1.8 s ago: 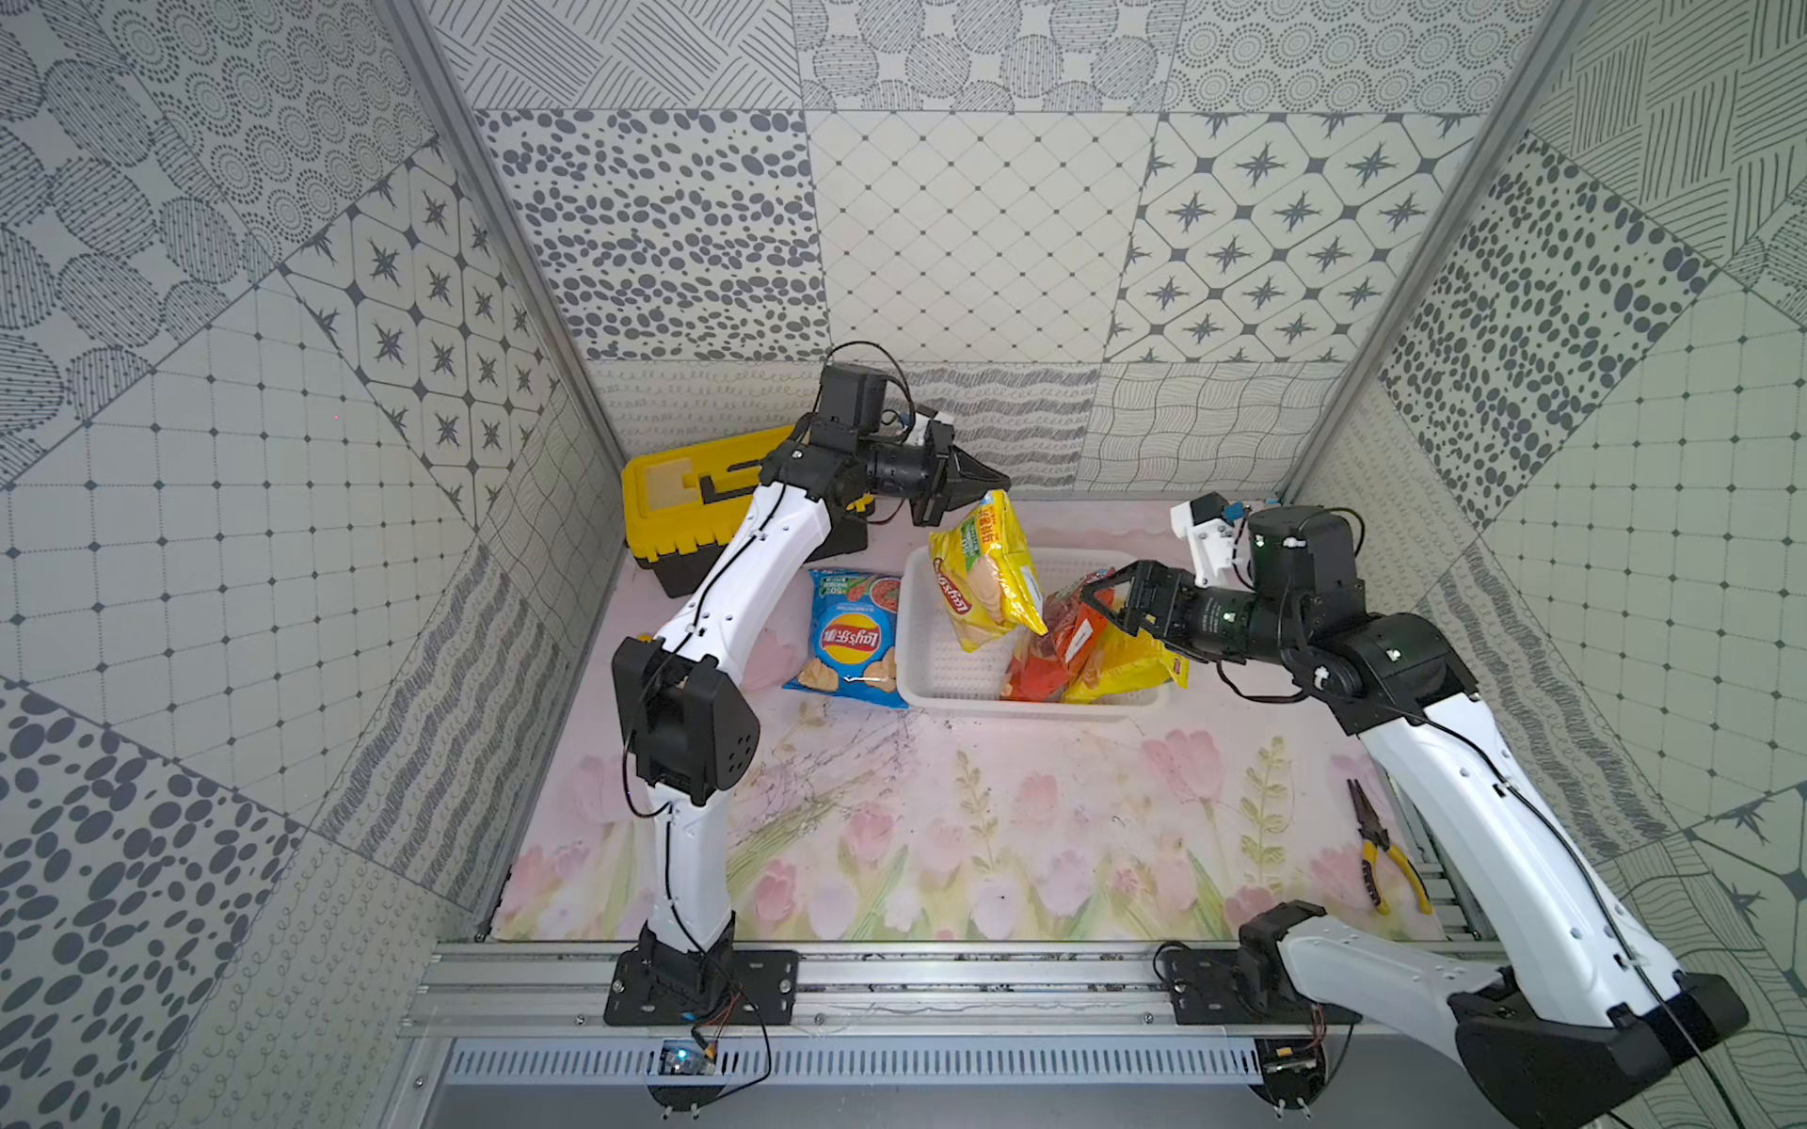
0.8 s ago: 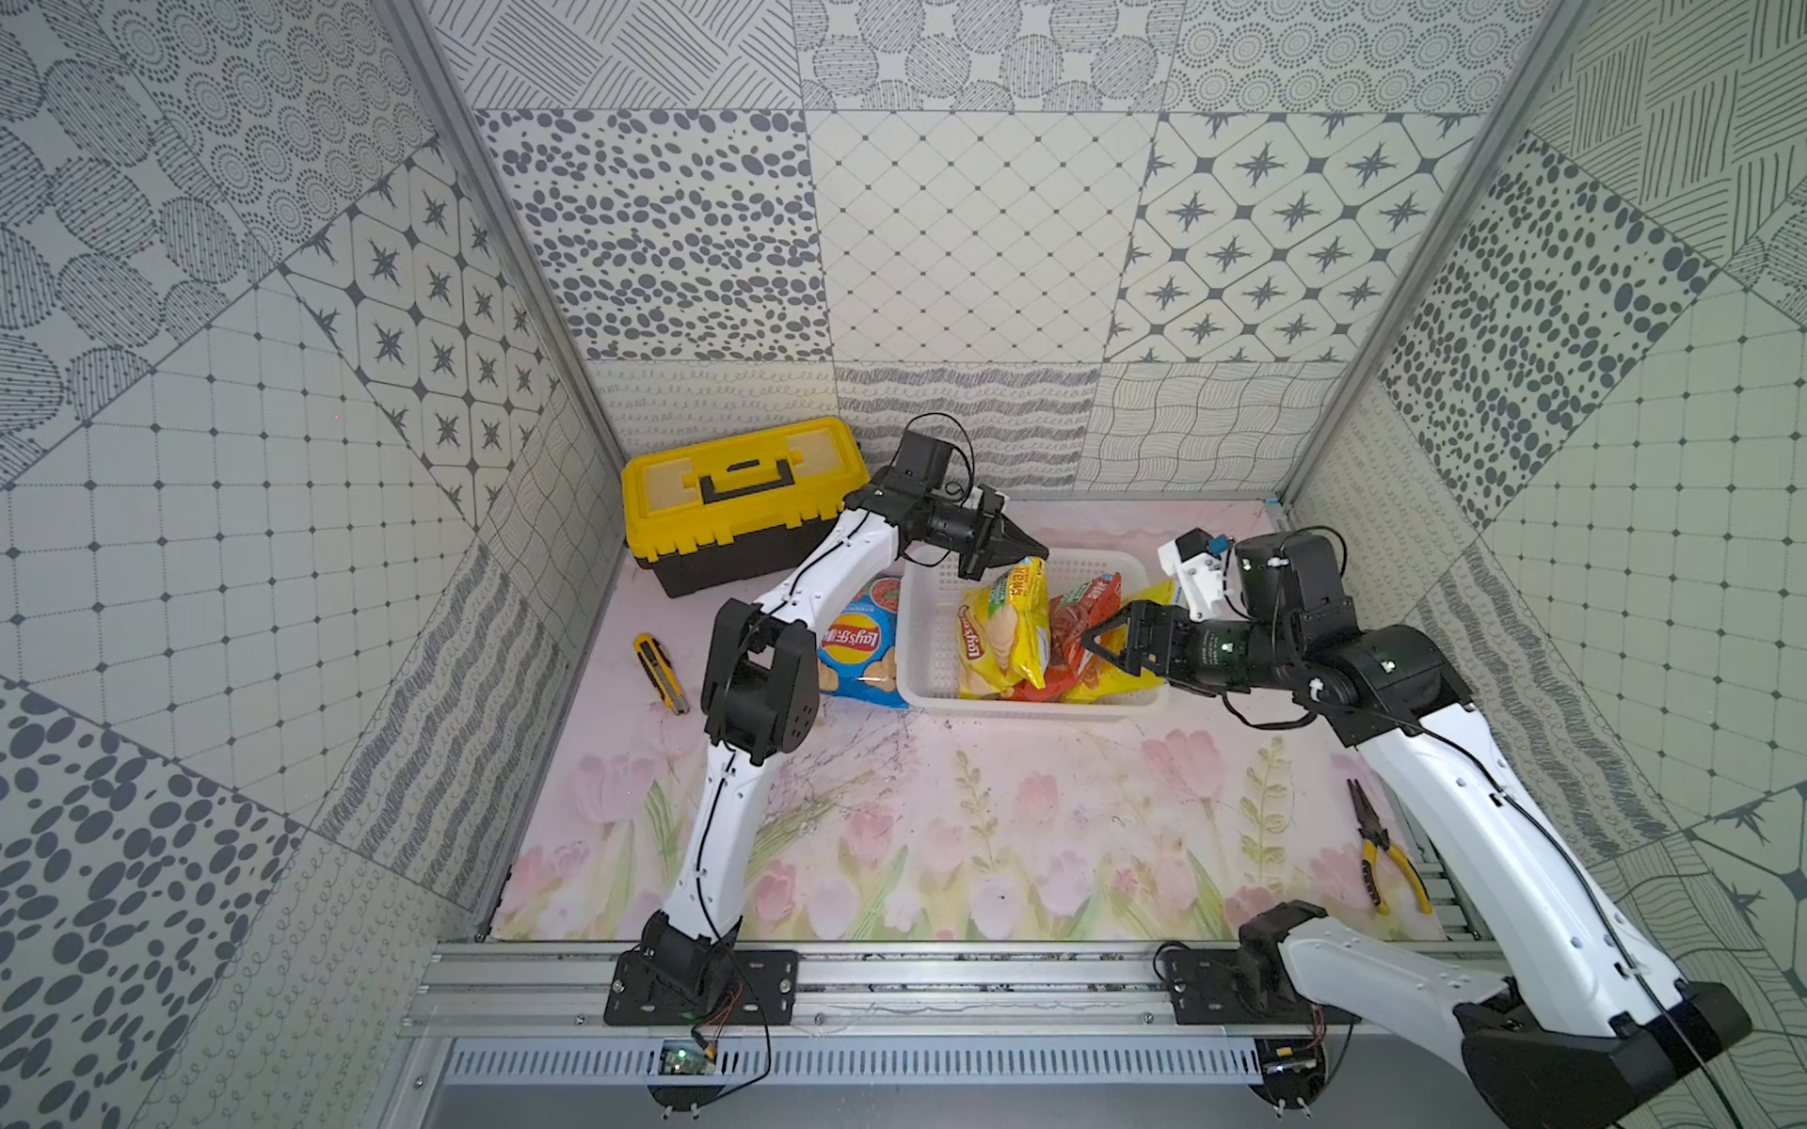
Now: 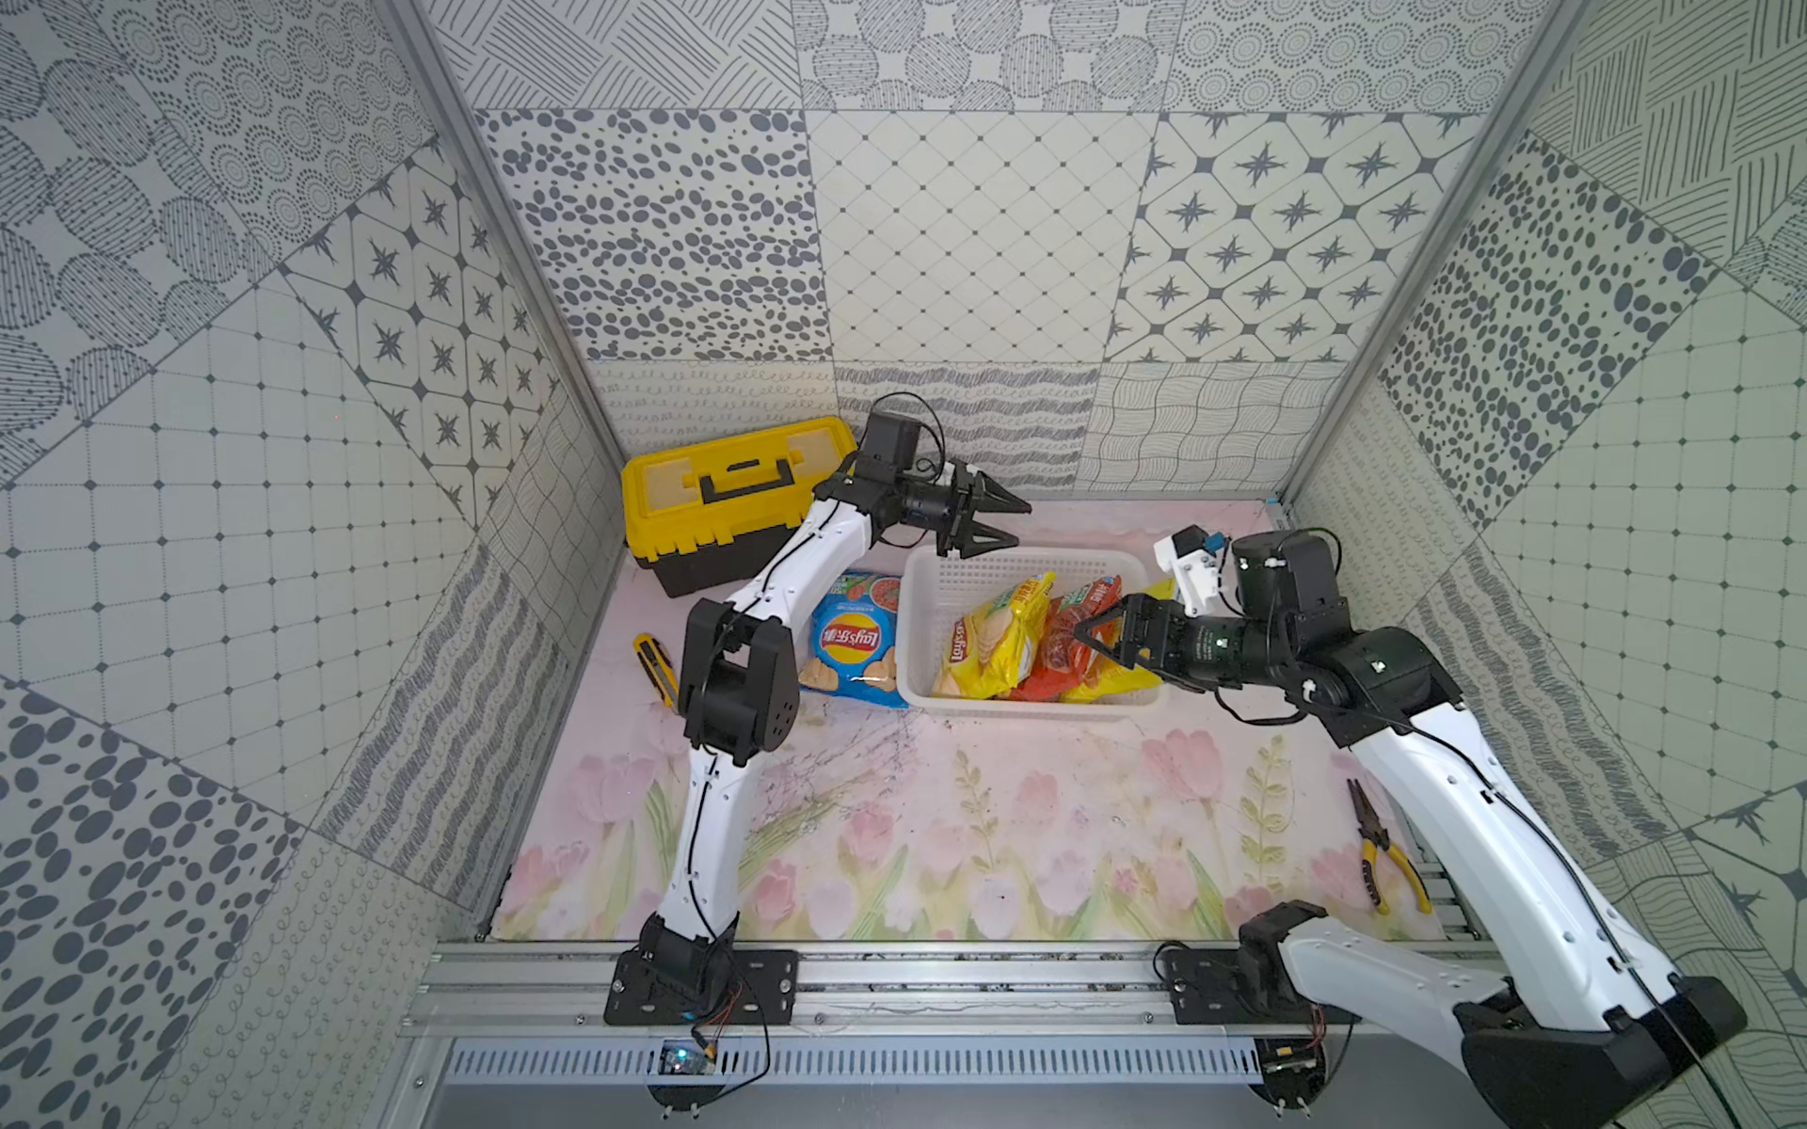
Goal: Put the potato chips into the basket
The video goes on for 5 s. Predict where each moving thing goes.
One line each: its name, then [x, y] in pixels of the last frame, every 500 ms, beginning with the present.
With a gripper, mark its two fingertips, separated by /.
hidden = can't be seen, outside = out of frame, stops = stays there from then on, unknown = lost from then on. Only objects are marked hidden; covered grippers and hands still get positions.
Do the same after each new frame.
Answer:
yellow chip bag with red logo: [997, 641] [997, 641] [997, 641] [999, 641] [1011, 638] [1026, 634] stops
robot's left gripper: [1021, 541]/[1033, 510] [987, 598]/[1004, 589] [940, 638]/[943, 637] [931, 648]/[933, 649] [945, 667]/[947, 667] [974, 685]/[976, 685] [1005, 686]/[1007, 685] [993, 677]/[997, 675] [950, 667]/[965, 663] [837, 734]/[861, 712] [788, 724]/[804, 694]
robot's right gripper: [1077, 631]/[1125, 651] [1080, 628]/[1130, 648] [1083, 628]/[1134, 647] [1089, 630]/[1138, 649] [1088, 630]/[1137, 649] [1087, 629]/[1135, 648] [1086, 626]/[1133, 646] [1084, 620]/[1130, 640] [1083, 615]/[1128, 635] [1026, 617]/[1072, 632] [1023, 612]/[1068, 626]

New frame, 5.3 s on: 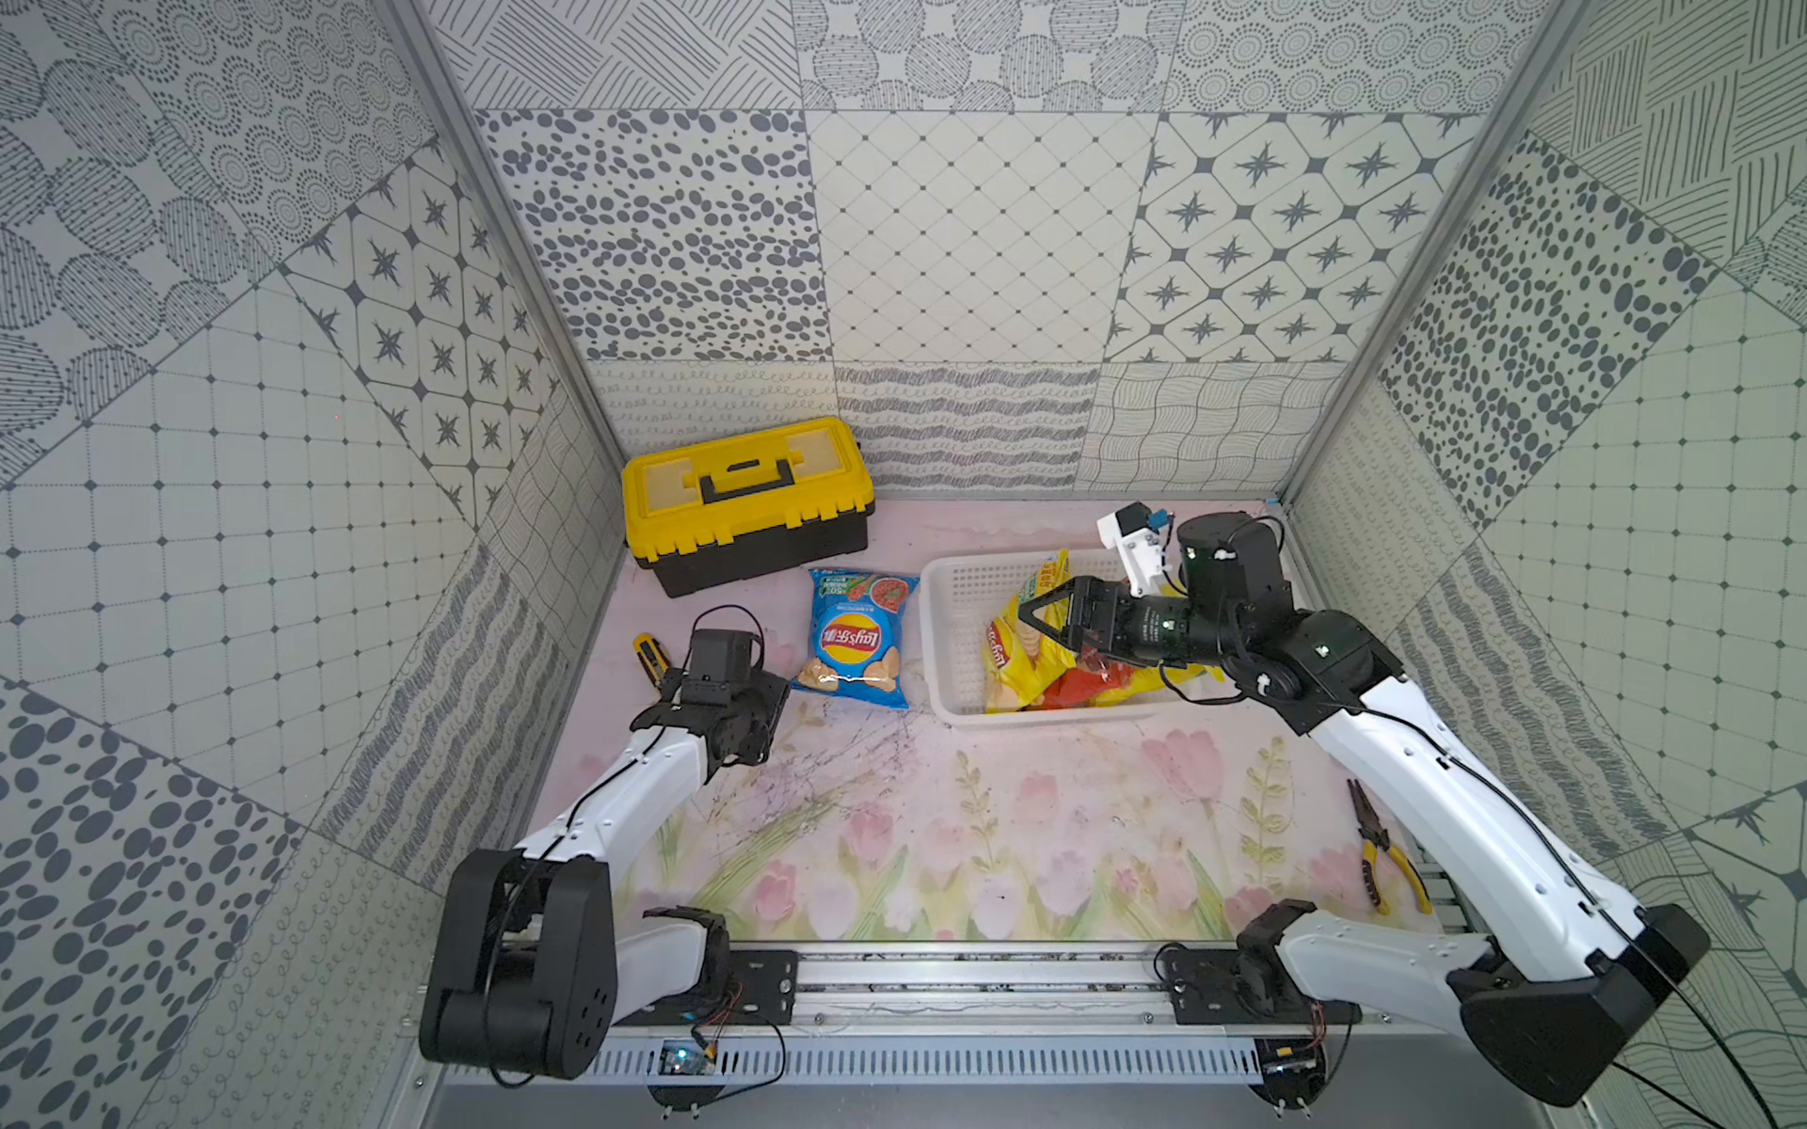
blue chip bag: [855, 635] [855, 635] [857, 635] [858, 641] [837, 663] [807, 659] [849, 636] [905, 618] [923, 615] [925, 620] [928, 639]
robot's left gripper: [770, 719]/[781, 687] [782, 689]/[790, 659] [792, 692]/[797, 671] [792, 667]/[792, 667] [765, 616]/[766, 616] [752, 588]/[752, 587] [805, 560]/[805, 560] [869, 544]/[869, 544] [897, 531]/[897, 531] [897, 546]/[898, 546] [902, 549]/[902, 548]
robot's right gripper: [1021, 612]/[1067, 627] [1016, 613]/[1063, 629] [1017, 612]/[1064, 627] [1017, 611]/[1064, 627] [1019, 611]/[1066, 626] [1023, 610]/[1069, 625] [1020, 609]/[1065, 624] [989, 619]/[1032, 632] [971, 607]/[1010, 619] [959, 594]/[997, 606] [948, 591]/[987, 603]

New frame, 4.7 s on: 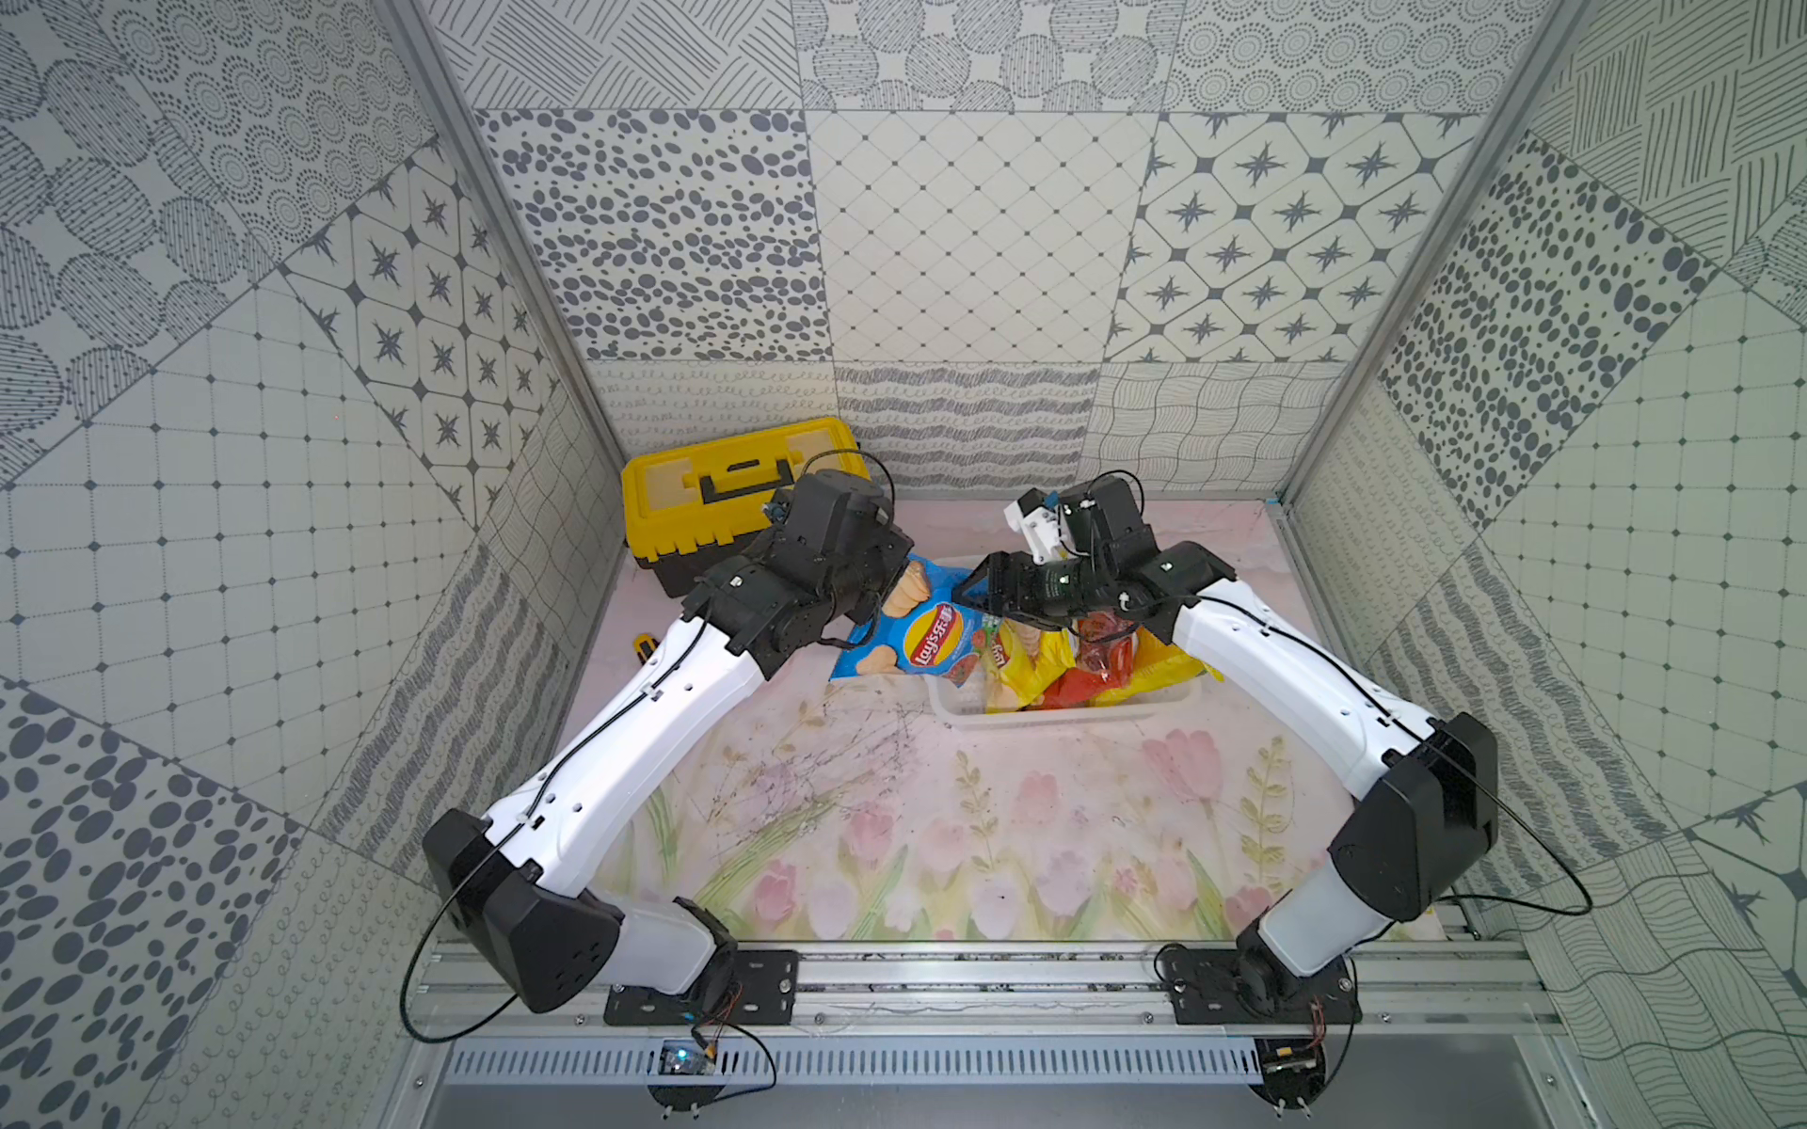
robot's left gripper: [900, 547]/[900, 547] [900, 561]/[911, 542] [899, 560]/[917, 527] [824, 621]/[861, 605] [847, 693]/[885, 700] [872, 677]/[907, 691] [898, 667]/[898, 668] [910, 613]/[911, 613] [903, 594]/[904, 594] [910, 610]/[910, 609] [923, 609]/[923, 609]
robot's right gripper: [953, 595]/[992, 608] [950, 589]/[988, 602] [947, 575]/[985, 588] [946, 552]/[984, 564] [965, 529]/[1004, 540] [982, 518]/[1020, 530] [993, 526]/[1031, 538] [989, 545]/[1028, 557] [958, 562]/[1000, 575] [947, 558]/[988, 570] [972, 565]/[1015, 575]

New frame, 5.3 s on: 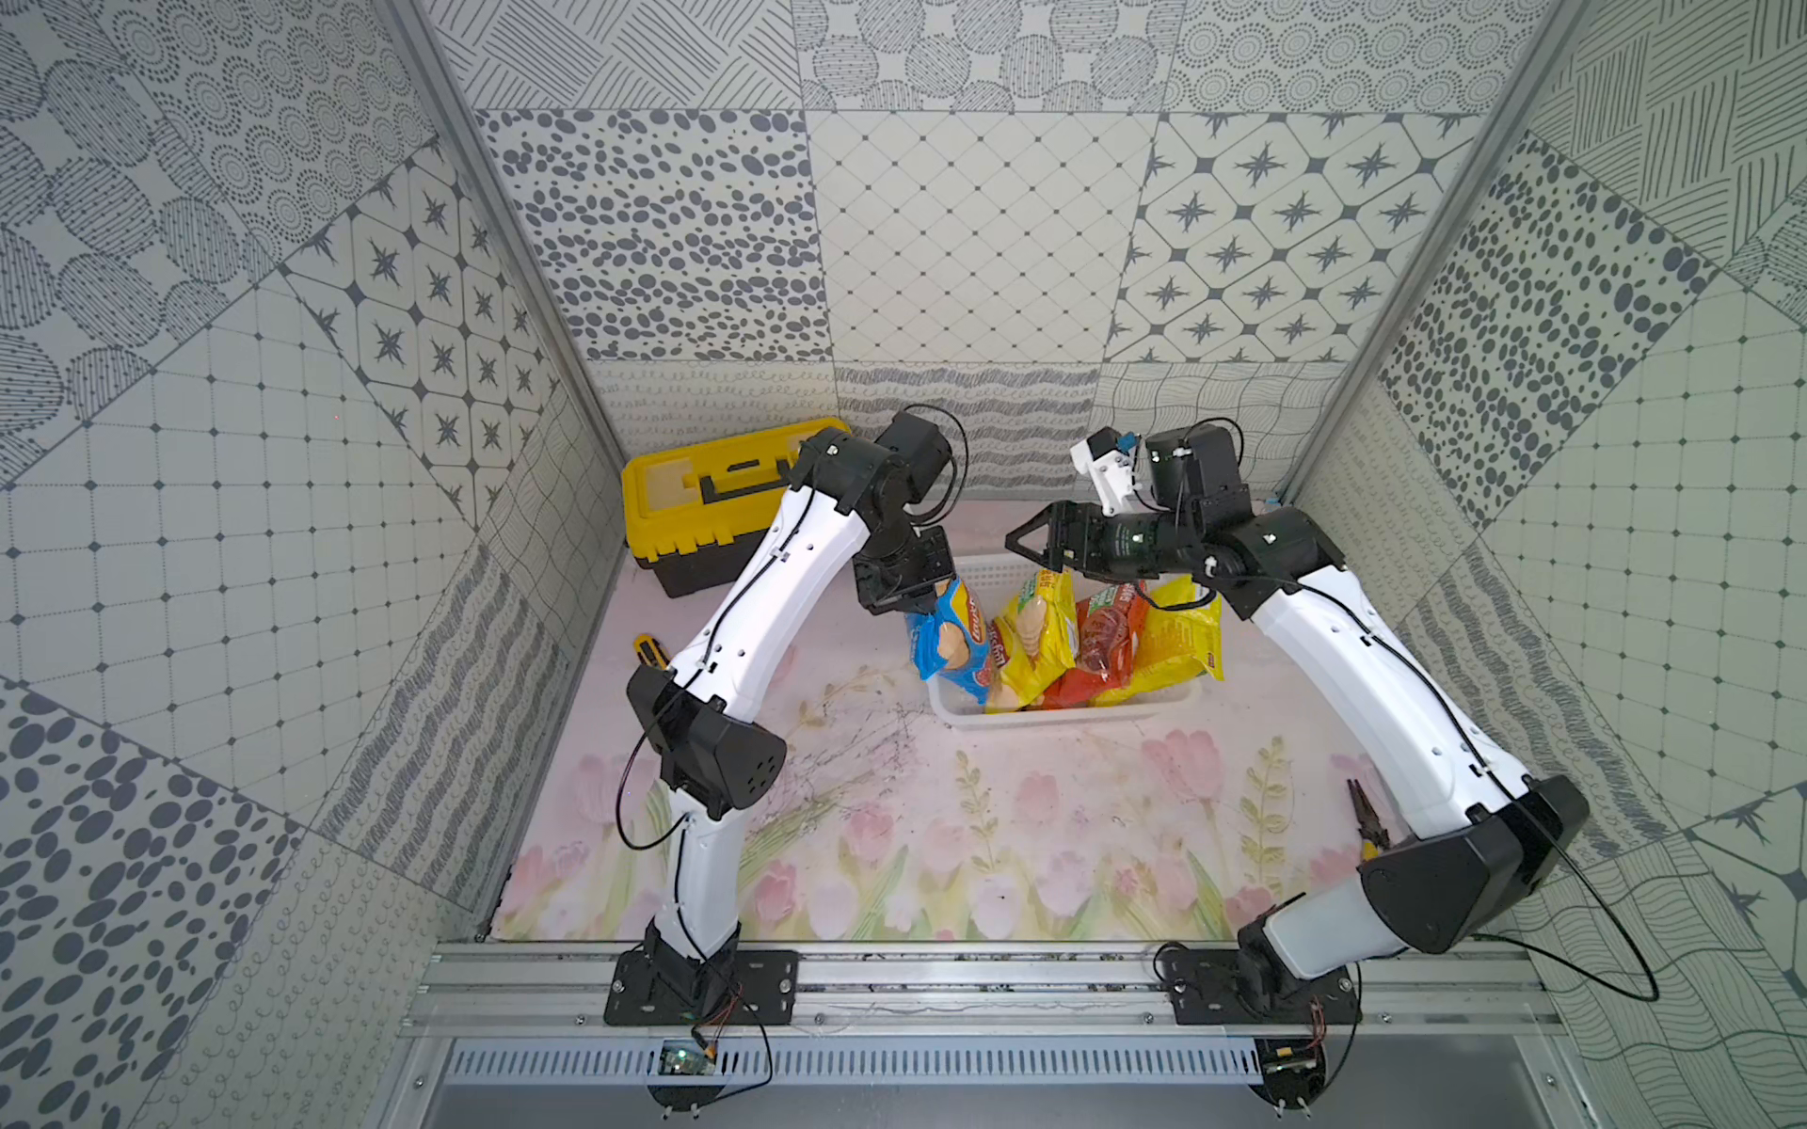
robot's left gripper: [931, 611]/[932, 610] [957, 616]/[958, 616] [987, 617]/[994, 614] [987, 607]/[1036, 581] [953, 587]/[1022, 558] [878, 594]/[945, 574] [756, 638]/[824, 619] [704, 693]/[771, 674] [721, 689]/[786, 678] [726, 669]/[791, 661] [729, 668]/[793, 661]
robot's right gripper: [1007, 542]/[1049, 553] [1058, 531]/[1096, 547] [1077, 544]/[1114, 563] [1109, 550]/[1147, 573] [1111, 551]/[1155, 577] [1150, 553]/[1205, 580] [1249, 555]/[1323, 584] [1224, 614]/[1296, 637] [1206, 619]/[1274, 640] [1191, 609]/[1259, 625] [1191, 609]/[1259, 625]

